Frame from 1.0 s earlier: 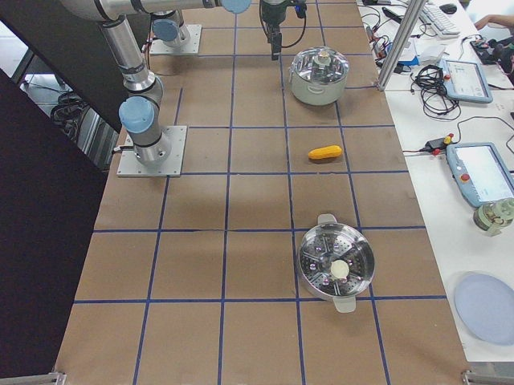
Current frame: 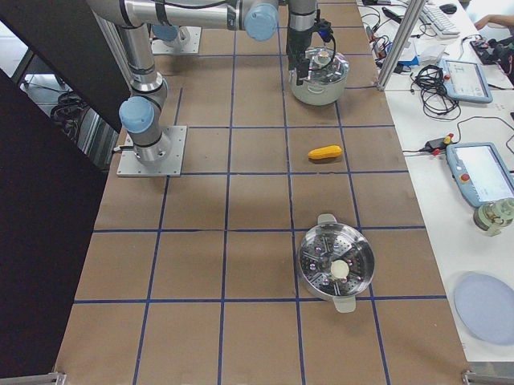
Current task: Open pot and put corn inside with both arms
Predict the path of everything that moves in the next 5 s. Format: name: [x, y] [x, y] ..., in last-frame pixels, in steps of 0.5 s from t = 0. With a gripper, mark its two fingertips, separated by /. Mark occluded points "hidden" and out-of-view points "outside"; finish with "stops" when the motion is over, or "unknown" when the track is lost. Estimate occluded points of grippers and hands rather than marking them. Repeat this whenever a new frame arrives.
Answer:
yellow corn cob: [324, 152] [324, 152] [324, 152] [323, 149] [316, 132] [308, 115] [303, 98] [314, 78] [320, 68] [322, 74] [323, 78]
glass pot lid with knob: [320, 63] [320, 63] [320, 63] [320, 61] [321, 54] [322, 47] [321, 40] [308, 32] [299, 30] [298, 34] [297, 36]
right gripper: [300, 85]/[300, 79] [319, 126]/[318, 119] [331, 155]/[330, 148] [330, 154]/[328, 147] [322, 138]/[321, 130] [315, 121]/[314, 114] [309, 104]/[309, 97] [319, 82]/[319, 76] [324, 68]/[324, 62] [323, 64]/[323, 58] [311, 61]/[311, 55]
left gripper: outside outside [323, 35]/[322, 30] [328, 51]/[328, 45] [328, 45]/[327, 40] [327, 40]/[327, 35] [324, 34]/[324, 29] [309, 28]/[309, 23] [300, 24]/[300, 19] outside outside

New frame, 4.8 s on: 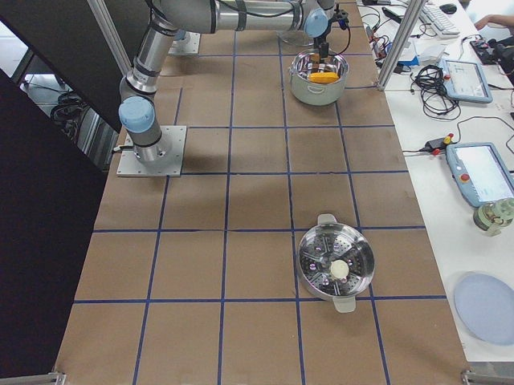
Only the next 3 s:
right gripper: [323, 62]/[323, 55] [297, 60]/[298, 54] [279, 59]/[280, 53] stops

